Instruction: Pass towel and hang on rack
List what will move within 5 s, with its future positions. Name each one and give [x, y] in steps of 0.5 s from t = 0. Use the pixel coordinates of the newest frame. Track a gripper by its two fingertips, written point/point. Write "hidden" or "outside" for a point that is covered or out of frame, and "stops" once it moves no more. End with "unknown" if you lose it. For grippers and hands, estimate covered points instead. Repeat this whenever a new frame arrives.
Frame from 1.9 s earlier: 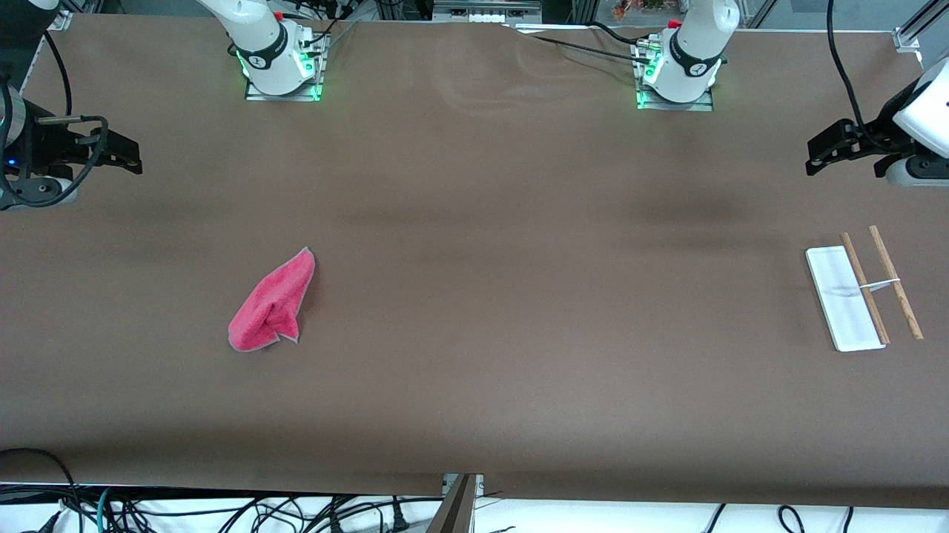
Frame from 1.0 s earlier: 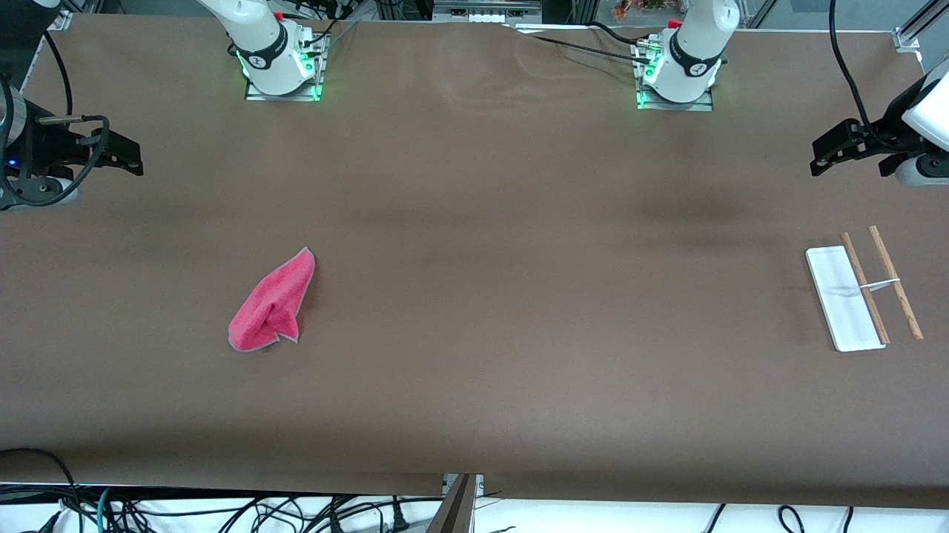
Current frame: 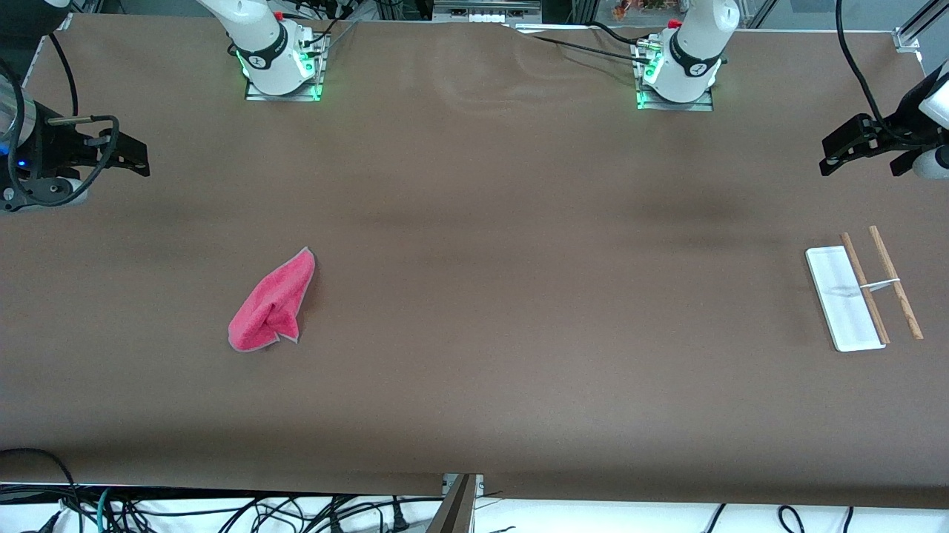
robot's right gripper: [80, 178]/[144, 170] [87, 194]/[150, 186] [131, 220]/[190, 208] [175, 279]/[226, 266] [203, 332]/[250, 318] [214, 371]/[257, 350] [236, 375]/[272, 351] [235, 362]/[269, 339] [236, 350]/[268, 328] [255, 328]/[265, 321] [248, 335]/[258, 328]

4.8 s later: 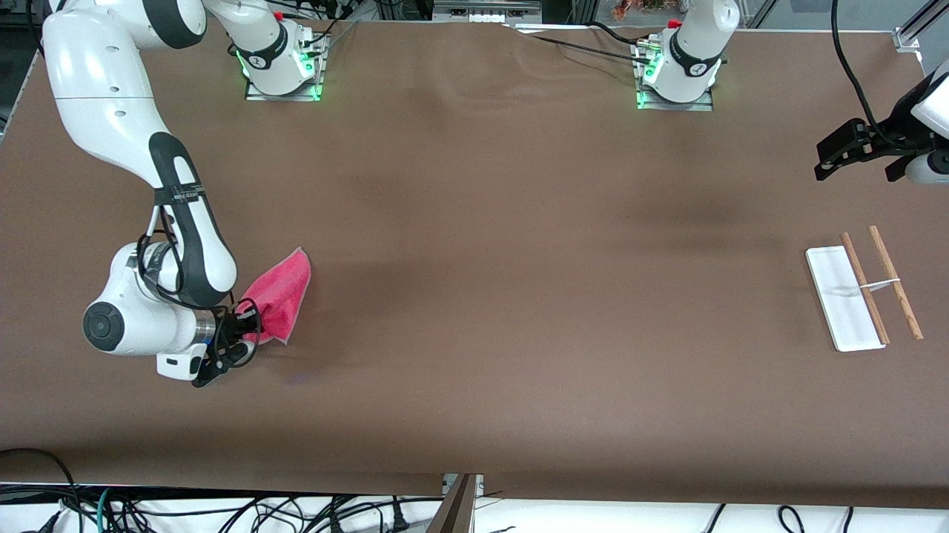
pink towel: [274, 299] [276, 311] [278, 324] [356, 304] [452, 269] [498, 241] [524, 220] [537, 216] stops
robot's left gripper: [820, 174]/[885, 174] [818, 173]/[884, 174] [807, 177]/[871, 178] [785, 166]/[849, 170] [789, 163]/[853, 166] [780, 166]/[843, 170] [731, 190]/[783, 211] [693, 205]/[730, 240] [623, 185]/[650, 222] [579, 178]/[603, 216] [569, 180]/[592, 218]
robot's right gripper: [255, 330]/[258, 328] [252, 331]/[253, 330] [258, 332]/[259, 331] [336, 302]/[337, 301] [447, 267]/[448, 266] [507, 229]/[508, 228] [538, 206]/[539, 204] [554, 202]/[555, 201] stops

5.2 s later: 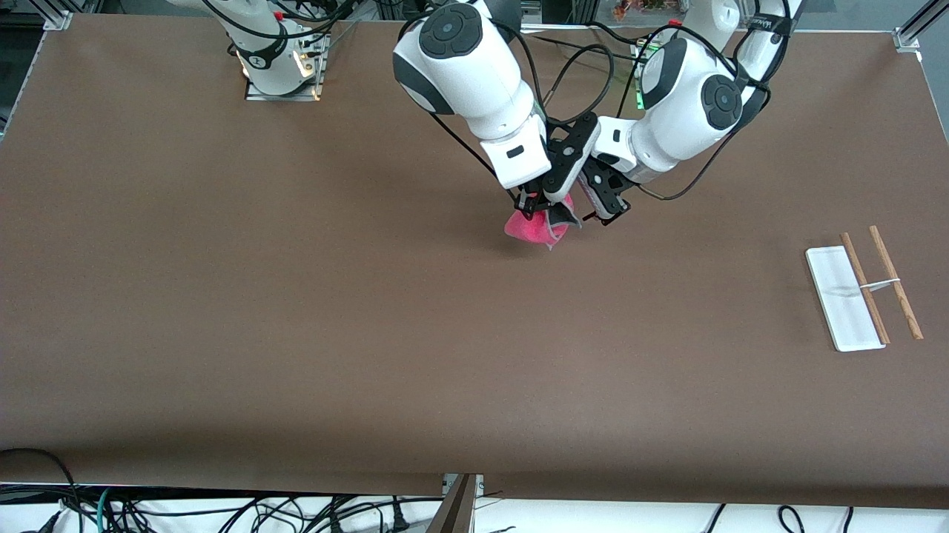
pink towel: [538, 222] [538, 222] [538, 222] [538, 222] [538, 222] [538, 222] [541, 222] [556, 236] [562, 236] [602, 227] [682, 235]
robot's left gripper: [563, 178]/[585, 216] [561, 183]/[584, 221] [558, 186]/[581, 221] [556, 188]/[578, 221] [556, 194]/[570, 216] [562, 205]/[563, 206] [564, 206]/[565, 207] [568, 207]/[569, 208] [579, 209]/[580, 210] [618, 204]/[619, 205] [707, 208]/[708, 209]
robot's right gripper: [559, 206]/[560, 205] [559, 207]/[560, 205] [559, 207]/[560, 206] [559, 208]/[560, 206] [558, 208]/[559, 207] [558, 208]/[559, 207] [558, 209]/[559, 208] [550, 220]/[561, 201] [537, 232]/[559, 196] [434, 270]/[470, 230] [278, 295]/[326, 263]

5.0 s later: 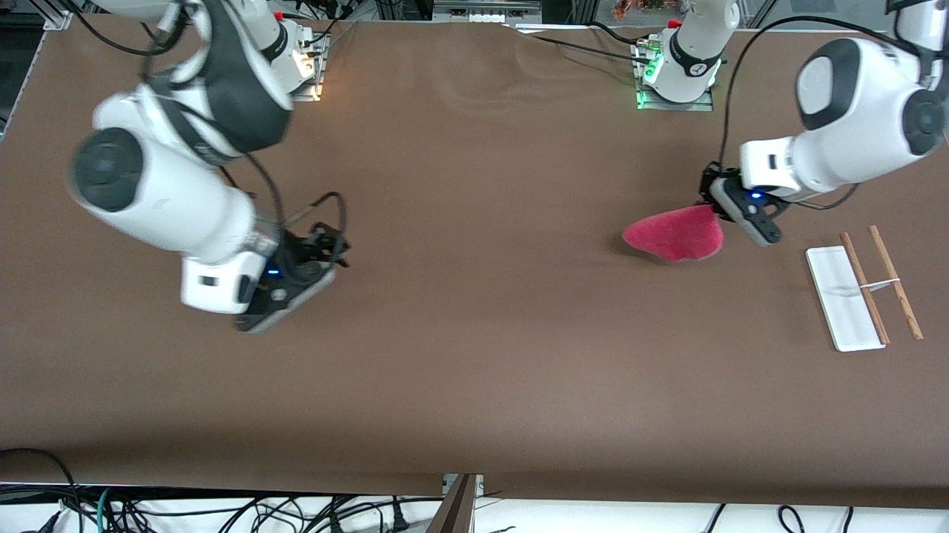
pink towel: [676, 234] [744, 253] [812, 271] [879, 290] [884, 283] [887, 278] [878, 278] [869, 278] stops
robot's left gripper: [699, 208]/[700, 209] [802, 217]/[803, 218] [882, 261]/[883, 262] [928, 273]/[929, 275] [934, 265]/[935, 266] [946, 255]/[946, 256] [932, 249]/[937, 260] outside outside [908, 194]/outside [830, 133]/[896, 155]
robot's right gripper: [292, 297]/[339, 264] [84, 261]/[150, 242] [62, 210]/[131, 202] [95, 184]/[161, 181] [96, 186]/[162, 183] [101, 187]/[166, 183] [101, 191]/[167, 187] stops

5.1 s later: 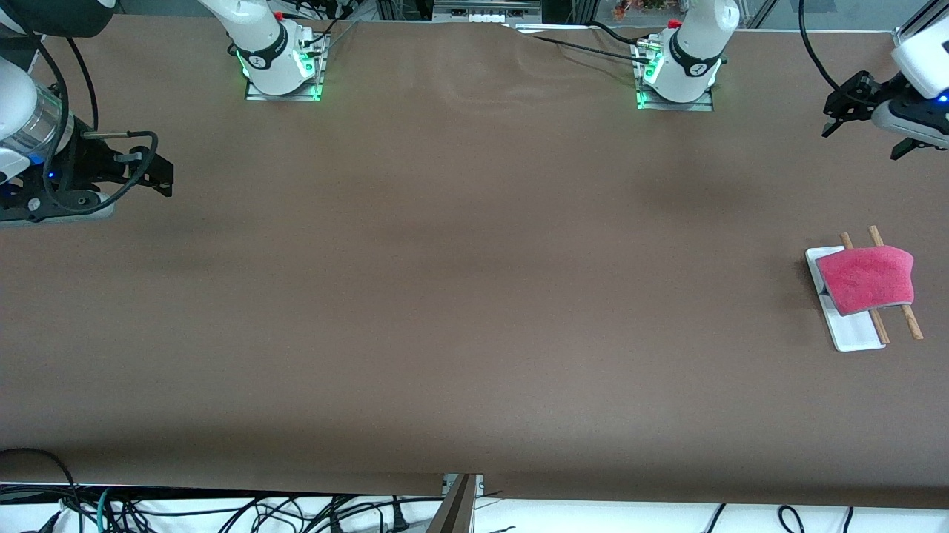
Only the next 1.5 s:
robot's left gripper: [828, 133]/[891, 153] [816, 135]/[870, 145] [812, 136]/[872, 146] [822, 139]/[882, 148]

